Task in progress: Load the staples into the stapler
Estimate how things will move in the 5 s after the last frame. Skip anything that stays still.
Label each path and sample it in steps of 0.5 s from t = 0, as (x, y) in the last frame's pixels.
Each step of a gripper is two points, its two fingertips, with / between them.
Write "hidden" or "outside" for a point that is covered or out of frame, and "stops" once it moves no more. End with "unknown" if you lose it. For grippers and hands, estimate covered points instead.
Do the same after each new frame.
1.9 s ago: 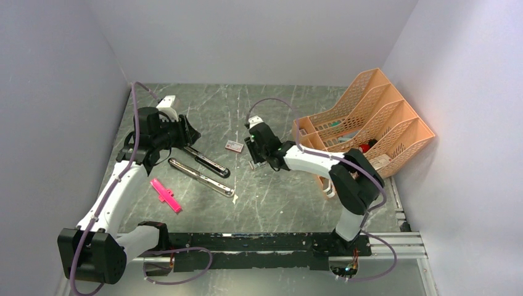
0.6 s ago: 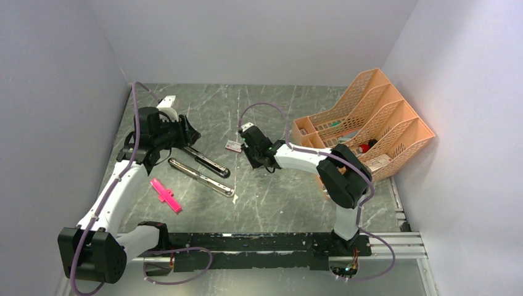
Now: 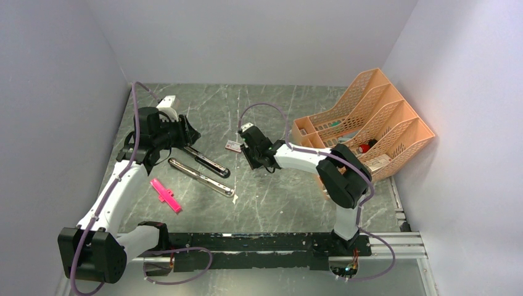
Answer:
robot's right gripper: (251, 163)/(256, 160) (252, 165)/(257, 162) (253, 164)/(256, 163) (252, 159)/(255, 158) (253, 181)/(255, 179) (244, 200)/(246, 197) (239, 194)/(245, 188) (262, 157)/(269, 154) (260, 154)/(266, 152) stops

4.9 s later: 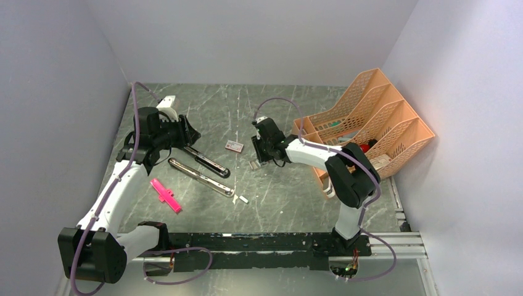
robot's right gripper: (258, 157)/(264, 155) (258, 158)/(265, 155) (257, 159)/(265, 156) (257, 160)/(265, 157) (258, 160)/(265, 158) (259, 160)/(264, 158) (259, 158)/(264, 156) (255, 165)/(259, 162) (247, 188)/(251, 183) (247, 192)/(253, 185) (250, 167)/(257, 162)

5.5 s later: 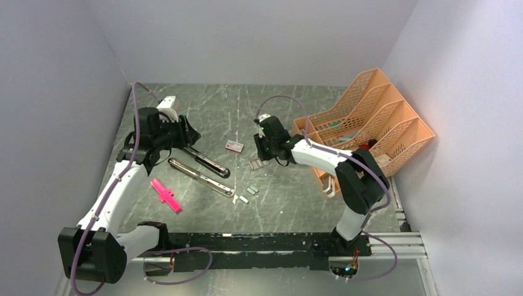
robot's right gripper: (259, 155)/(263, 153) (257, 159)/(261, 158) (254, 159)/(258, 157) (254, 161)/(257, 160) (253, 162)/(256, 160) (252, 161)/(255, 160) (253, 158)/(257, 156) (254, 163)/(258, 161) (253, 164)/(258, 162) (254, 164)/(257, 163) (253, 160)/(256, 159)

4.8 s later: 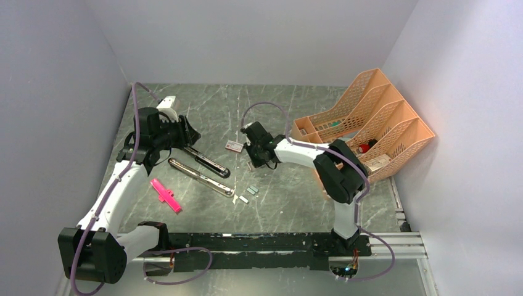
silver staple strip: hidden hidden (260, 158) (259, 160) (257, 166) (255, 169) stops
robot's left gripper: (191, 134)/(200, 135) (192, 134)/(201, 134) (208, 139)/(215, 143) (233, 163)/(235, 176) (250, 167)/(250, 182) (255, 167)/(256, 182) (258, 170)/(258, 183) (259, 172)/(259, 183) (259, 172)/(259, 182) (259, 174)/(259, 180) (260, 174)/(260, 178)
robot's right gripper: (254, 163)/(256, 162) (257, 159)/(260, 158) (260, 159)/(262, 157) (261, 158)/(262, 156) (257, 168)/(257, 164) (255, 172)/(256, 168) (255, 172)/(255, 168) (255, 172)/(255, 168) (254, 173)/(254, 169) (254, 174)/(254, 170) (255, 177)/(255, 167)

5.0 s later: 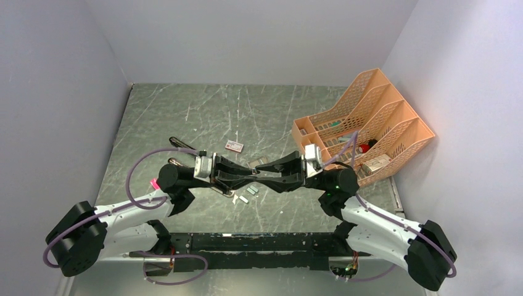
silver staple strip: (255, 172) hidden hidden hidden hidden hidden hidden (240, 208) stops
robot's left gripper: (260, 174)/(259, 178) (259, 169)/(259, 173) (246, 199)/(246, 202) (236, 206)/(235, 209) (238, 206)/(237, 209) (239, 204)/(237, 211) (245, 183)/(245, 192) (219, 137)/(235, 149) (188, 124)/(207, 127) (183, 127)/(204, 131) (181, 128)/(202, 132)
robot's right gripper: (256, 177)/(256, 167) (273, 159)/(277, 147) (288, 144)/(295, 136) (287, 143)/(294, 136) (291, 144)/(298, 137) (291, 144)/(299, 137) (304, 143)/(313, 136) (289, 148)/(298, 141) (249, 195)/(254, 185) (245, 217)/(247, 208) (244, 220)/(246, 210)

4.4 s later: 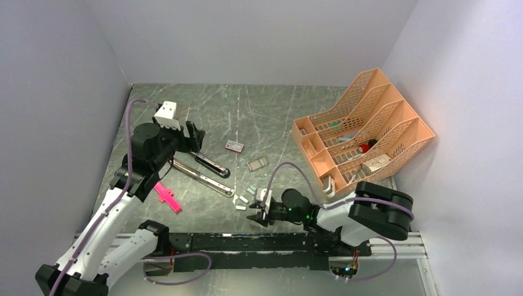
robot's right gripper: (246, 216)/(248, 207) (244, 220)/(246, 210) (246, 216)/(248, 207) (244, 215)/(246, 206) (243, 214)/(244, 205) (245, 211)/(247, 202) (241, 211)/(243, 203) (242, 210)/(242, 207) (241, 211)/(241, 205) (241, 210)/(241, 207) (240, 206)/(241, 203)

